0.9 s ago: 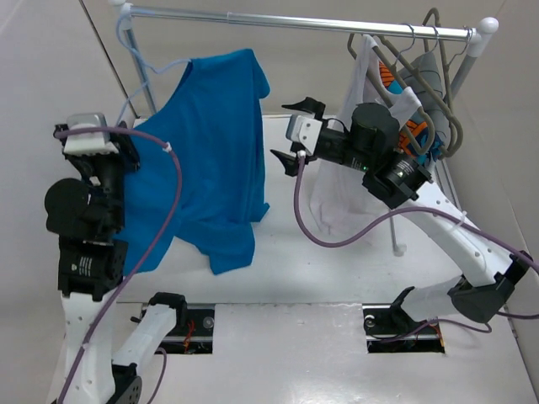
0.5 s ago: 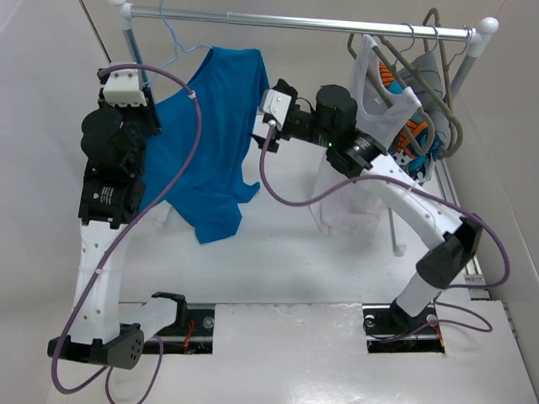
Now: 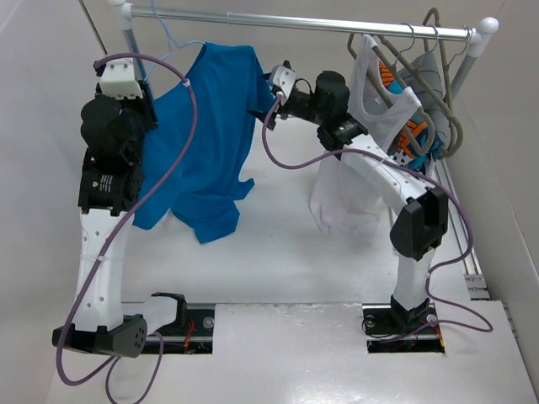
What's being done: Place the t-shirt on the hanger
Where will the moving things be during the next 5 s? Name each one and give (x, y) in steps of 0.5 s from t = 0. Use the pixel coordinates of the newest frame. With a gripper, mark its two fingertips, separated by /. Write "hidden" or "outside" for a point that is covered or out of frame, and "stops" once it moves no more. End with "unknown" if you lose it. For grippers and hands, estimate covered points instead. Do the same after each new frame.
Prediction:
blue t-shirt: (201, 141) (204, 150) (207, 152) (207, 155) (208, 157) (211, 156) (210, 155) (210, 155) (208, 152) (200, 152) (202, 153)
light blue hanger: (183, 64) (186, 75) (193, 78) (201, 82) (212, 84) (212, 80) (210, 76) (210, 75) (206, 72) (185, 72) (176, 72)
robot's left gripper: (131, 95)/(144, 94) (136, 107)/(149, 107) (141, 107)/(154, 108) (157, 102)/(176, 106) (165, 94)/(193, 102) (160, 88)/(195, 101) (124, 100)/(175, 119) (171, 66)/(205, 84) (191, 101)/(193, 102) (176, 107)/(179, 108) (153, 113)/(193, 119)
robot's right gripper: (248, 110)/(261, 77) (254, 85)/(265, 53) (256, 98)/(258, 88) (255, 96)/(255, 96) (255, 100)/(255, 100) (256, 105)/(256, 105) (256, 108)/(256, 108) (255, 110)/(255, 110) (260, 111)/(260, 111) (264, 132)/(276, 111) (274, 149)/(286, 126)

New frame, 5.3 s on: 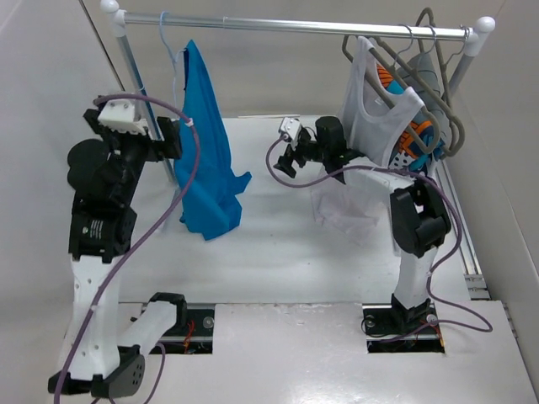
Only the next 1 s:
robot's left gripper: (131, 114)/(177, 120) (70, 183)/(117, 164) (113, 213)/(149, 201)
robot's right gripper: (274, 166)/(283, 141) (285, 198)/(294, 172) (298, 219)/(308, 192)

